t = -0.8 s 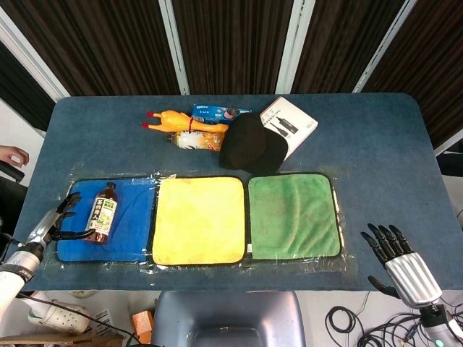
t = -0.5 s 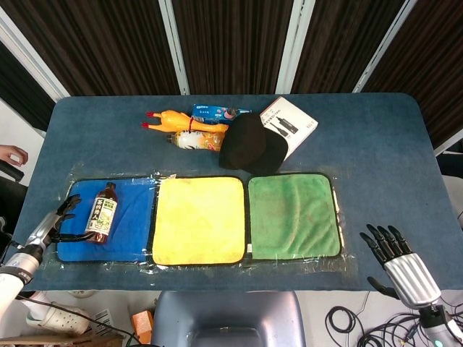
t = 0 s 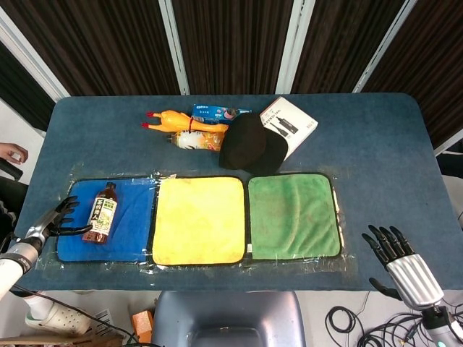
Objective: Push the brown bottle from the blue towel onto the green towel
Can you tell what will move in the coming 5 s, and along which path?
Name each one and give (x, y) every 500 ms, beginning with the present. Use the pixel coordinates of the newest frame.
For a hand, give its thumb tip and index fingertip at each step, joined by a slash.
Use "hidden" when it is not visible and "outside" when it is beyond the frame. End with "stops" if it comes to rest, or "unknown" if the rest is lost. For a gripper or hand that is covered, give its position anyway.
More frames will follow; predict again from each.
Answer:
brown tea bottle: (102, 214) (103, 215) (115, 218) (131, 219) (146, 220) (161, 221) (176, 221) (190, 222) (200, 222) (205, 222) (214, 222)
left robot hand: (92, 226)/(77, 197) (98, 226)/(87, 201) (108, 230)/(98, 207) (118, 232)/(112, 209) (129, 234)/(127, 211) (143, 235)/(140, 211) (156, 237)/(154, 212) (173, 240)/(172, 215) (184, 244)/(184, 218) (192, 241)/(192, 217) (202, 239)/(203, 216)

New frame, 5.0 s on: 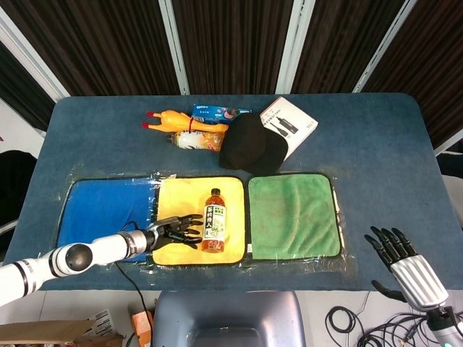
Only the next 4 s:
brown tea bottle: (214, 222) (225, 222) (237, 222) (252, 222) (266, 221) (278, 221) (285, 221) stops
left robot hand: (202, 239)/(203, 216) (211, 236)/(213, 216) (221, 241)/(224, 220) (237, 241)/(239, 220) (252, 241)/(254, 220) (264, 243)/(267, 223) (266, 241)/(269, 216) (239, 226)/(242, 188) (99, 250)/(85, 198)
right robot hand: (372, 281)/(365, 235) (374, 281)/(367, 235) (376, 281)/(370, 234) (381, 278)/(377, 230) (386, 275)/(385, 226) (390, 272)/(390, 224) (391, 273)/(391, 225) (391, 277)/(391, 228) (384, 275)/(381, 228)

